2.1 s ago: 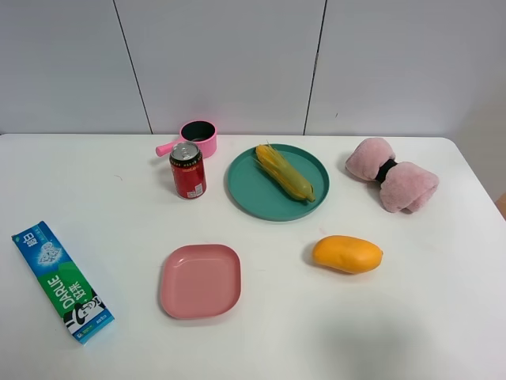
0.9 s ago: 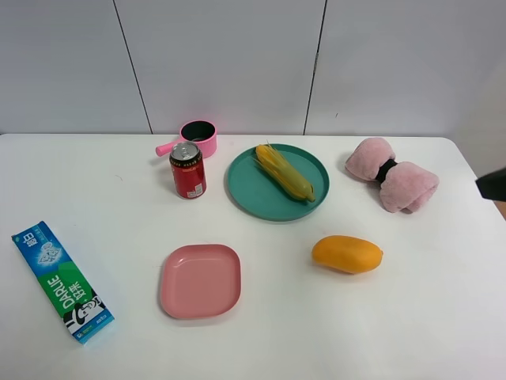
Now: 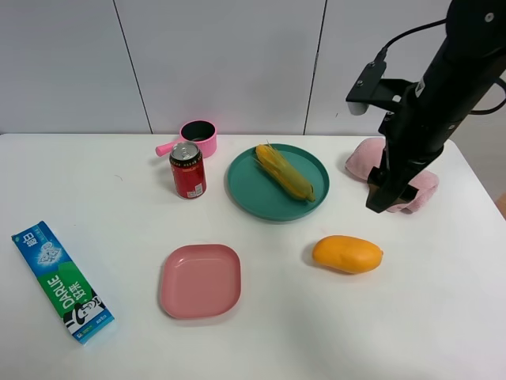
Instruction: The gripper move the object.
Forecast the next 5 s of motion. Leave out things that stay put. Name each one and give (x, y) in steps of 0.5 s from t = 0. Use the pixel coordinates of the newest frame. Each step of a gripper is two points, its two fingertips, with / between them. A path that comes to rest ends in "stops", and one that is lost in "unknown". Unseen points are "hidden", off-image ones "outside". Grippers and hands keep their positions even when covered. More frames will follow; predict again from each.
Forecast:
orange mango: (347, 254) (347, 254) (347, 254) (347, 254) (346, 256) (310, 230) (250, 186) (198, 166) (159, 188) (135, 211) (134, 217)
black robot gripper: (373, 209)/(372, 186) (355, 240)/(353, 214) (357, 263)/(356, 231) (351, 274)/(351, 240) (347, 281)/(349, 247) (307, 259)/(313, 227) (238, 216)/(251, 187) (181, 198)/(199, 171) (145, 224)/(164, 195) (123, 248)/(143, 216) (118, 245)/(139, 214)

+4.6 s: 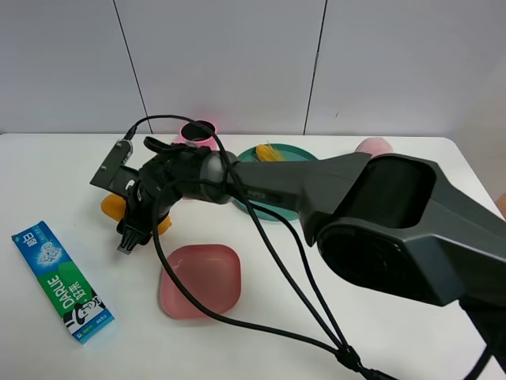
black robot gripper: (124, 252)/(143, 220) (117, 243)/(138, 212) (110, 234)/(132, 204) outside outside outside outside outside outside outside outside

